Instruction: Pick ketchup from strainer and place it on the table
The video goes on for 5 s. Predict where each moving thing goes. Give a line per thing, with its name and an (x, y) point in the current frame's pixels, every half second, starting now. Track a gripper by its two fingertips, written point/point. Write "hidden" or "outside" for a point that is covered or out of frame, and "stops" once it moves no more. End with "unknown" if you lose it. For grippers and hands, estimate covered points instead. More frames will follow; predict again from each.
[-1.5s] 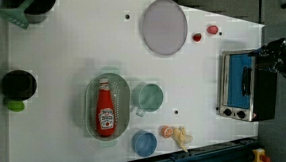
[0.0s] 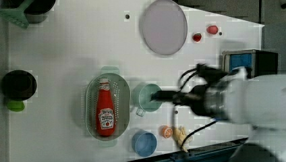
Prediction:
red ketchup bottle: (105, 110) (105, 110) (105, 110) (106, 109) (107, 108) (110, 110) (117, 113) (145, 94) (190, 72) (207, 71) (209, 76)
black robot gripper: (151, 96)/(164, 97) (124, 107)/(136, 108) (107, 111)/(120, 111) (99, 110)/(114, 110) (96, 110)/(112, 109) (100, 111)/(116, 111) (106, 114)/(123, 114) (134, 93)/(152, 93) (180, 70)/(198, 70) (197, 70)/(215, 69) (200, 76)/(216, 75)

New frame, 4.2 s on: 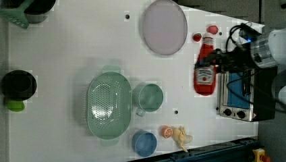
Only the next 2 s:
red ketchup bottle: (205, 68) (207, 73) (208, 78) (191, 86) (177, 88)
black robot gripper: (195, 65)/(214, 65) (198, 72)/(215, 71) (199, 78)/(215, 78) (186, 84)/(200, 85) (194, 77)/(209, 81)

